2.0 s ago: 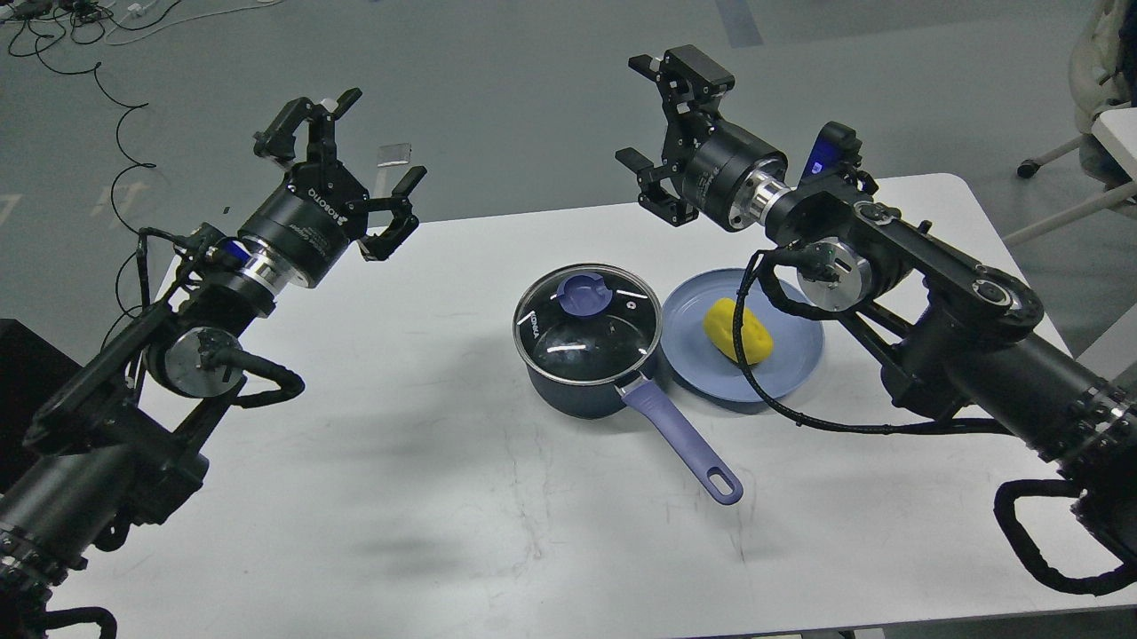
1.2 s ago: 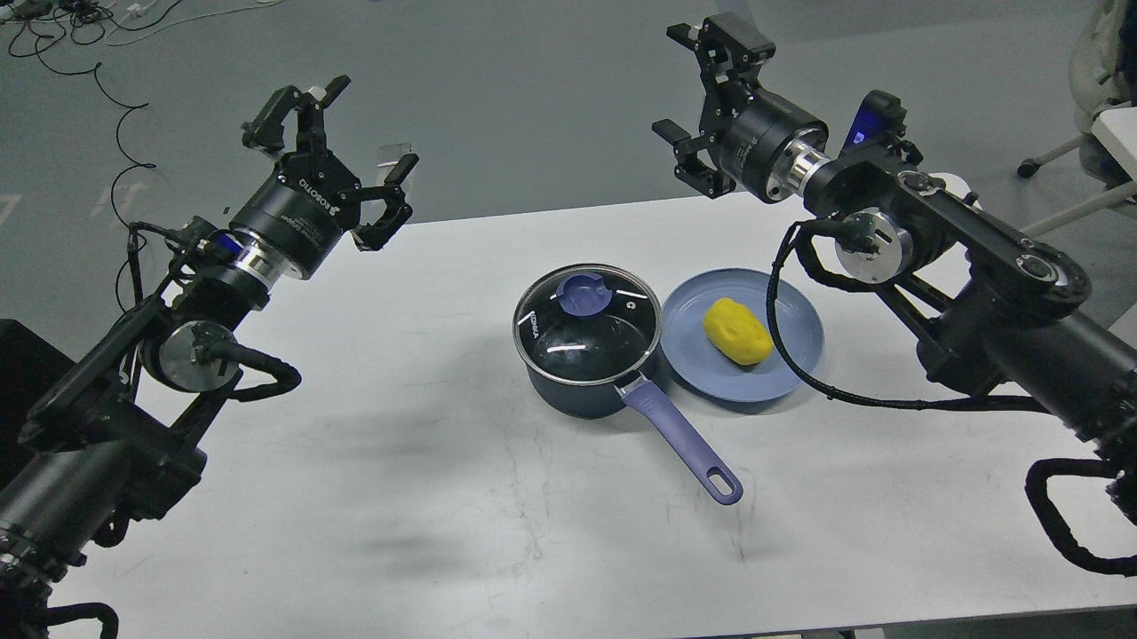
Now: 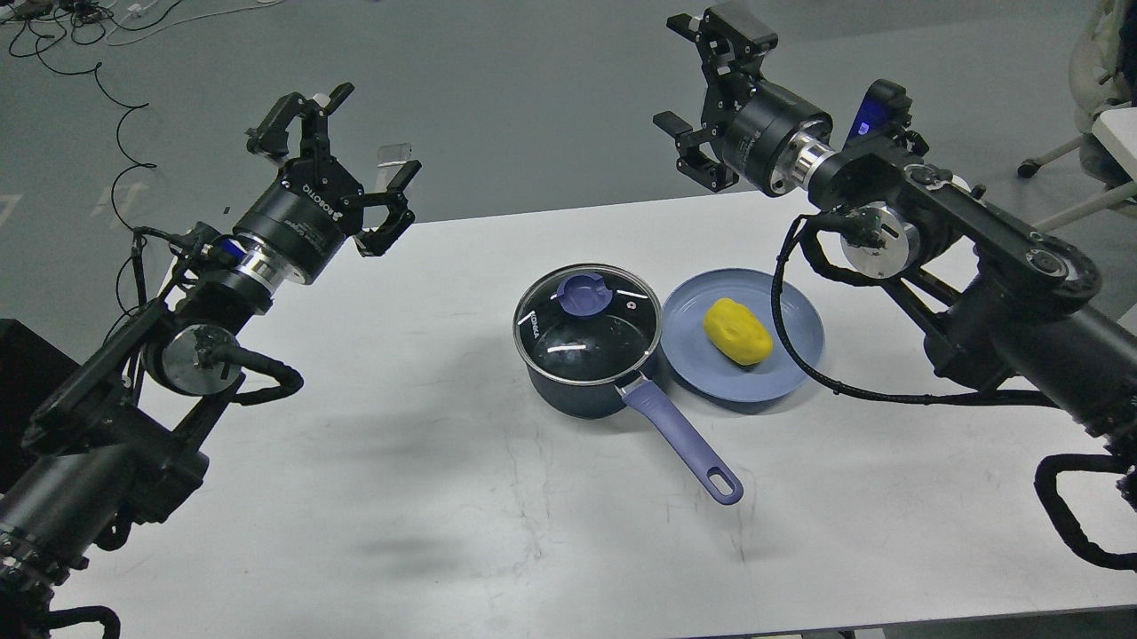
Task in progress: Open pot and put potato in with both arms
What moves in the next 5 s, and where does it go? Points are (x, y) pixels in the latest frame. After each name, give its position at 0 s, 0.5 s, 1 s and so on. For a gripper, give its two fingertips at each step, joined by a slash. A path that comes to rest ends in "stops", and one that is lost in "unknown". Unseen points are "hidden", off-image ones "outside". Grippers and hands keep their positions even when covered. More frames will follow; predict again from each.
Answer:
robot's left gripper: (347, 84)/(412, 154) (346, 84)/(410, 153) (343, 84)/(402, 152) (354, 65)/(415, 135) (339, 33)/(399, 107) (519, 88)/(489, 137) (642, 196)/(581, 158) (663, 285)/(614, 228) (639, 295)/(591, 242) (633, 312)/(587, 258) (617, 316)/(571, 265)
robot's right gripper: (666, 20)/(651, 110) (658, 18)/(647, 109) (665, 14)/(657, 104) outside/(675, 69) outside/(794, 52) outside/(837, 72) (948, 42)/(896, 124) (953, 68)/(902, 147) (963, 77)/(912, 155) (966, 81)/(916, 158) (972, 81)/(922, 158)

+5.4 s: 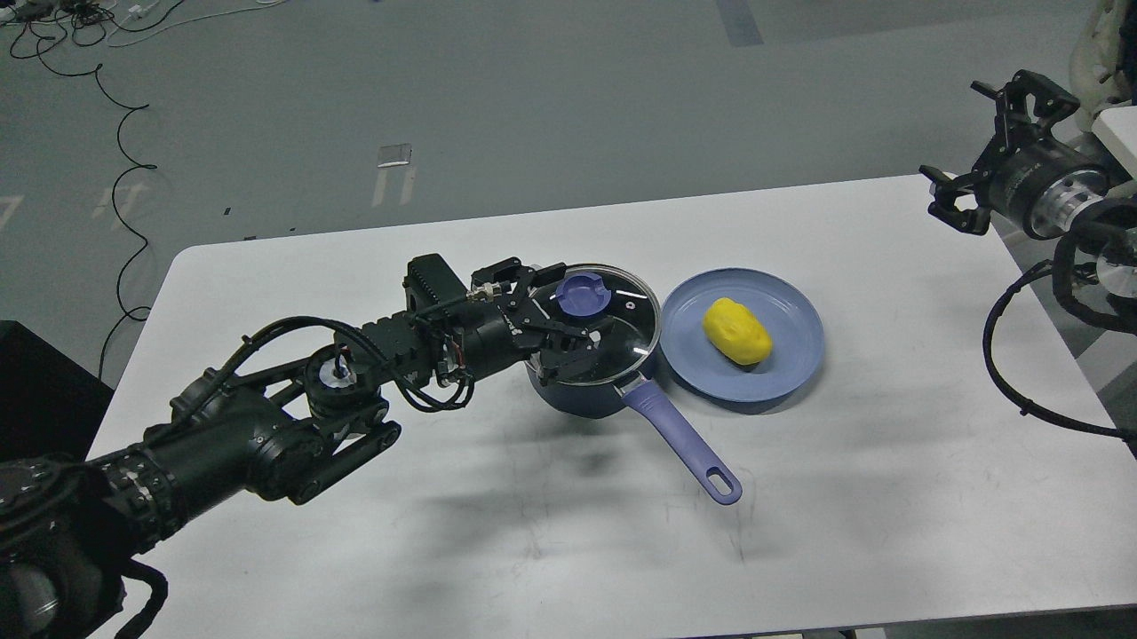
glass lid with blue knob: (586, 323) (587, 323) (588, 323) (590, 321) (598, 321) (569, 233) (422, 296) (384, 356) (388, 388) (387, 395) (384, 396)
robot's left gripper: (618, 331)/(576, 282) (611, 323)/(573, 280) (611, 323)/(573, 280) (609, 319)/(578, 285) (619, 320)/(589, 286) (579, 214)/(543, 188) (417, 289)/(382, 268) (392, 352)/(356, 333) (400, 380)/(366, 361) (404, 392)/(353, 364) (393, 253)/(346, 257)
robot's right gripper: (973, 84)/(922, 161) (974, 89)/(925, 166) (974, 98)/(925, 174) (973, 102)/(925, 178) (975, 106)/(926, 182) (974, 106)/(925, 181) (963, 111)/(916, 186) (964, 104)/(917, 180) (966, 105)/(920, 181) (966, 107)/(920, 183) (920, 108)/(888, 187)

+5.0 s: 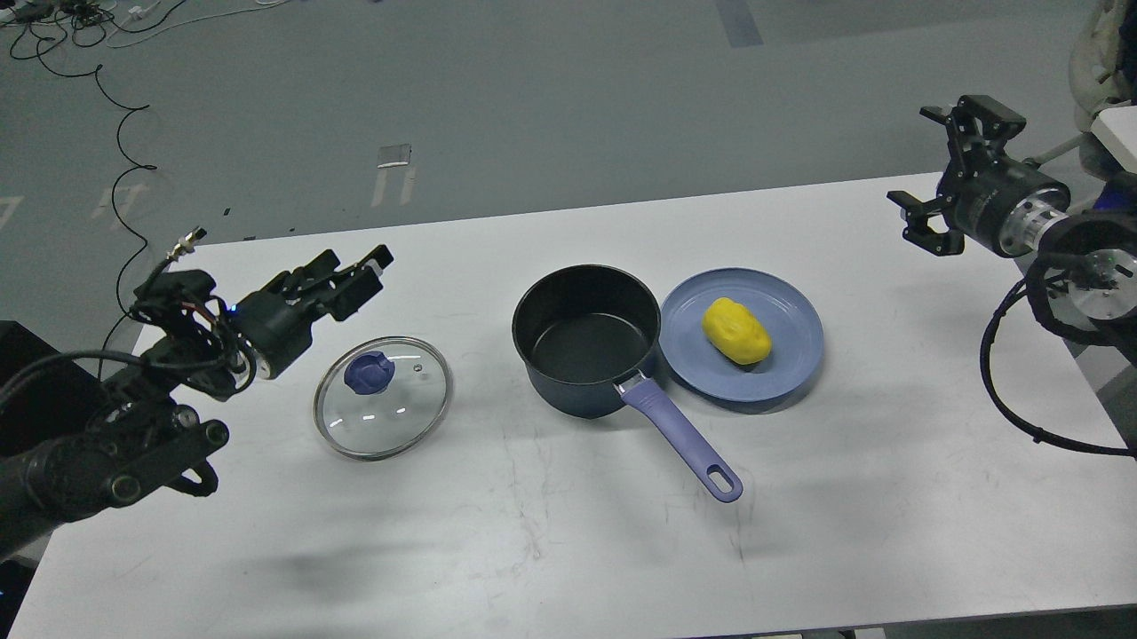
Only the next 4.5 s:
yellow potato: (737, 332) (737, 332) (737, 332) (745, 329) (711, 274) (634, 249) (565, 314) (601, 337) (615, 341) (615, 341)
robot's left gripper: (393, 249)/(347, 254) (343, 80)/(354, 146) (317, 86)/(336, 158) (318, 98)/(337, 168) (316, 99)/(336, 168) (326, 99)/(346, 168) (321, 94)/(343, 164) (333, 80)/(380, 154) (343, 119)/(406, 184) unknown
robot's right gripper: (917, 108)/(886, 186) (754, 222)/(801, 249) (728, 305)/(779, 298) (713, 329)/(754, 317) (699, 319)/(722, 311) (580, 251)/(603, 239) (538, 313)/(589, 276) (558, 99)/(600, 146) (723, 20)/(694, 103) unknown

